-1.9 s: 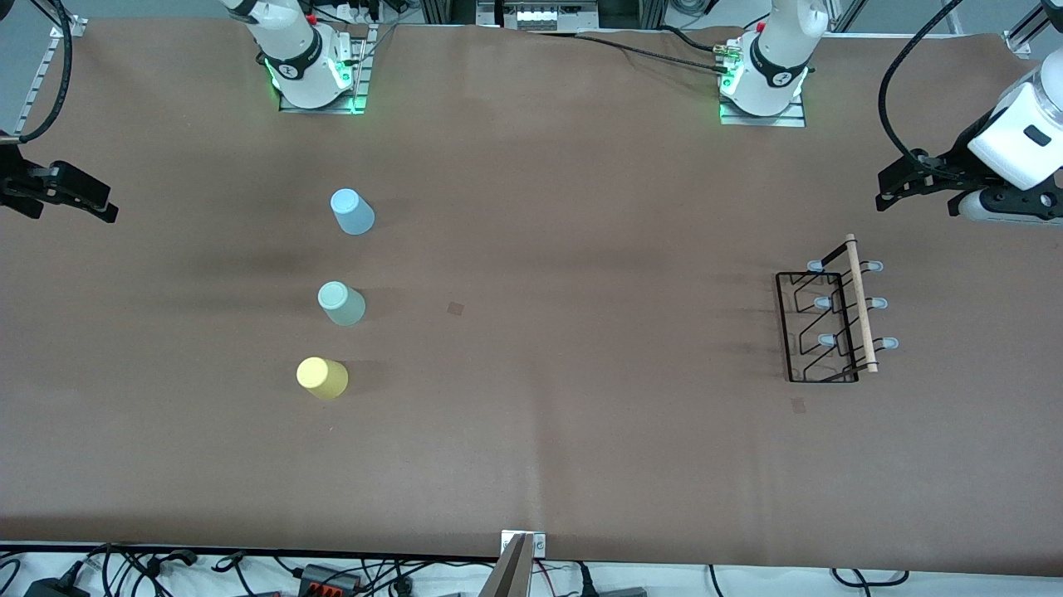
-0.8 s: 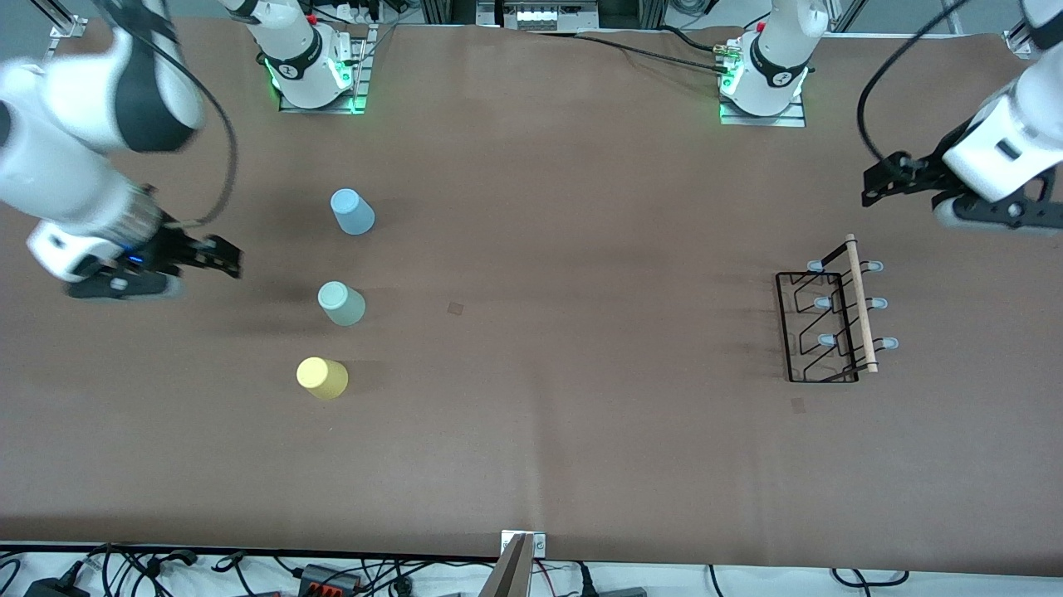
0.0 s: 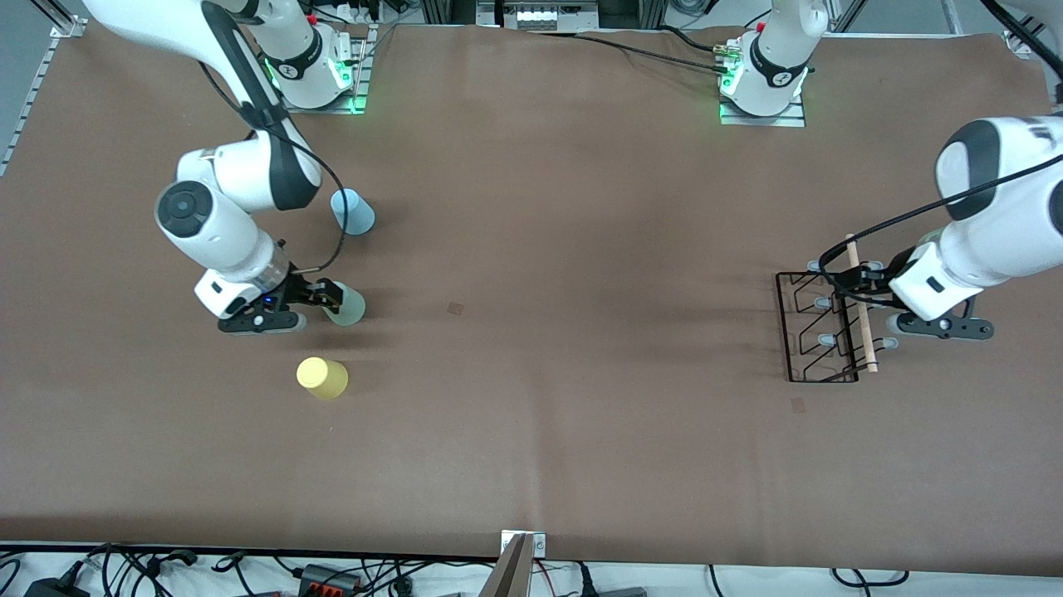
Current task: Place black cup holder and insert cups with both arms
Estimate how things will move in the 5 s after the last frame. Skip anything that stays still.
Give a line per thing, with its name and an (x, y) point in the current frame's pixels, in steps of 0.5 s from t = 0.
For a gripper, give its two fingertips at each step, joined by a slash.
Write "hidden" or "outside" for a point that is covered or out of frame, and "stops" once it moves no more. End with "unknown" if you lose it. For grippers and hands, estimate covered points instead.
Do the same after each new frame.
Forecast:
black wire cup holder with wooden handle: (834, 315) (834, 315) (834, 315) (819, 312) (796, 307) (737, 298) (594, 278) (551, 261) stops
pale green cup: (340, 302) (341, 302) (342, 305) (340, 306) (336, 309) (324, 305) (292, 290) (280, 282) (281, 280) (345, 264) (467, 230)
robot's left gripper: (835, 294)/(888, 299) (833, 301)/(881, 303) (844, 303)/(858, 304) (850, 306)/(858, 307) (868, 301)/(877, 301) (754, 279)/(763, 281) (596, 246)/(605, 247) (542, 236)/(550, 237) (534, 240)/(554, 240) (587, 233)/(642, 237) (724, 278)/(783, 292)
robot's right gripper: (289, 314)/(335, 311) (306, 309)/(350, 307) (311, 303)/(354, 303) (317, 301)/(355, 300) (323, 305)/(353, 304) (302, 301)/(335, 299) (266, 281)/(302, 279) (252, 274)/(289, 272) (253, 271)/(290, 269) (319, 253)/(355, 257) (457, 209)/(492, 216)

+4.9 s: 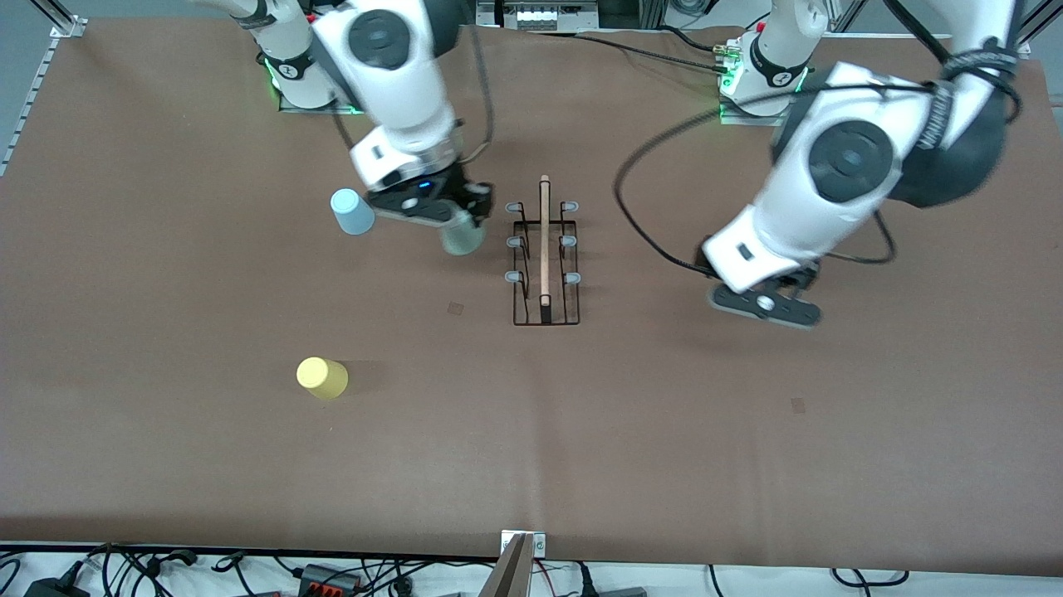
pale green cup: (460, 234) (502, 211) (510, 213) (512, 223) stops
yellow cup: (322, 378) (322, 378) (322, 378) (322, 378) (322, 378) (322, 378) (322, 378) (324, 379) (339, 378) (394, 350) (464, 311)
robot's left gripper: (710, 272)/(769, 285) (795, 295)/(853, 312) (844, 277)/(907, 292) (864, 275)/(928, 289) (861, 272)/(924, 276) (877, 244)/(941, 247) (891, 229)/(955, 231) (879, 220)/(944, 223) stops
robot's right gripper: (442, 215)/(477, 223) (486, 195)/(519, 203) (493, 198)/(524, 206) (497, 196)/(540, 205) (414, 252)/(463, 257) (297, 329)/(348, 324) (284, 370)/(332, 365) (294, 378)/(341, 373) (305, 384)/(338, 379) (404, 318)/(443, 318) (488, 271)/(523, 274)

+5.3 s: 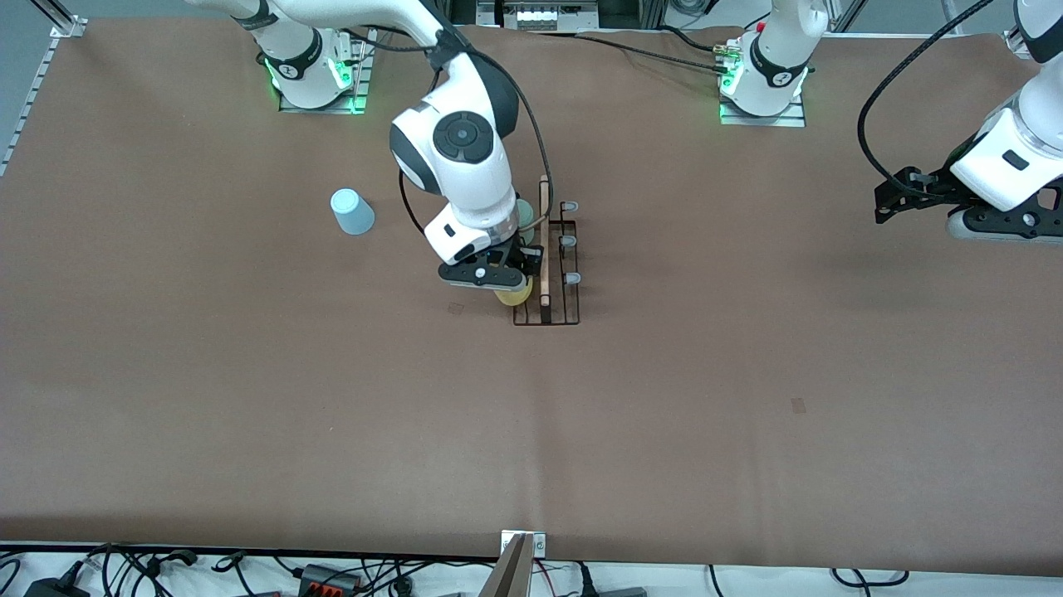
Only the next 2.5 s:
robot's right gripper: (490, 278)/(524, 282) (466, 290)/(515, 298) (223, 275)/(283, 287) (52, 226)/(120, 232) (44, 222)/(115, 223) (42, 216)/(112, 216)

